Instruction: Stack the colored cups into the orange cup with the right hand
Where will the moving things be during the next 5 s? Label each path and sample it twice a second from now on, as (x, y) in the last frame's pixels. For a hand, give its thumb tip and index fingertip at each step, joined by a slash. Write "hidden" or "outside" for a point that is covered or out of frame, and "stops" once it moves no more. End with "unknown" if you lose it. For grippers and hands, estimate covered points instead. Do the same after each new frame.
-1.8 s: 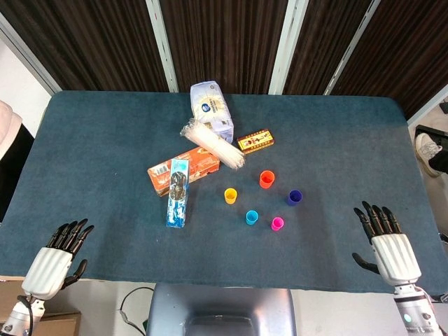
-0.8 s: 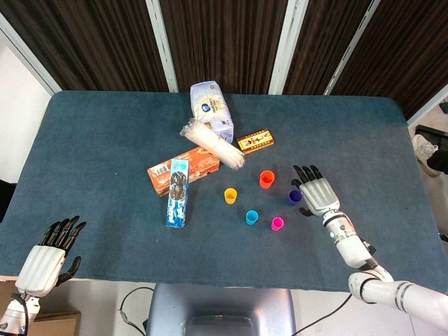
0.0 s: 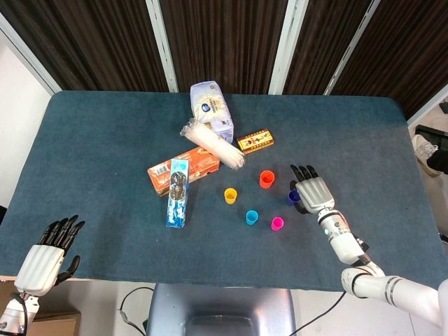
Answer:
purple cup: (294, 197) (283, 171) (274, 173) hidden (267, 178) (267, 178) (267, 178) hidden hidden hidden hidden
yellow cup: (230, 196) (230, 196) (230, 196) (230, 196) (230, 196) (230, 196) (230, 194) (255, 172) (264, 172) (267, 178) (267, 178)
right robot hand: (295, 204)/(291, 188) (284, 179)/(283, 163) (275, 181)/(273, 165) (264, 189)/(259, 162) (246, 199)/(237, 171) (235, 202)/(228, 183) (231, 201)/(226, 186) (255, 179)/(252, 165) (264, 179)/(260, 159) (267, 184)/(262, 158) (260, 218)/(244, 186)

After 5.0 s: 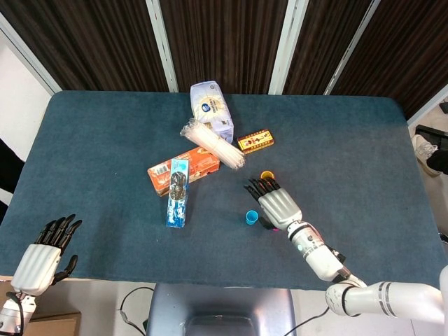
light blue cup: (251, 218) (251, 218) (251, 218) (256, 190) (269, 174) (268, 175) stops
pink cup: (277, 224) hidden hidden (277, 224) (277, 224) (277, 224) (277, 224) (277, 224) (277, 224) (276, 220) (272, 200)
right robot hand: (260, 218)/(244, 186) (257, 227)/(245, 205) (252, 223)/(245, 211) (255, 196)/(252, 182) (268, 181)/(266, 167) (267, 182)/(264, 167) (276, 208)/(267, 184) (286, 232)/(271, 203) (283, 230)/(273, 212) (280, 224)/(273, 211) (274, 206)/(272, 192)

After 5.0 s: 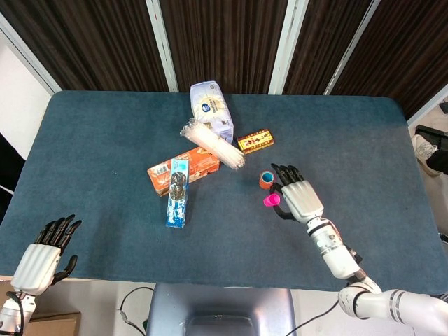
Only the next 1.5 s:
pink cup: (272, 200) (272, 167) (270, 172) (268, 176)
right robot hand: (274, 206)/(272, 192) (274, 174)/(273, 160) (272, 178)/(270, 164) (273, 183)/(270, 158)

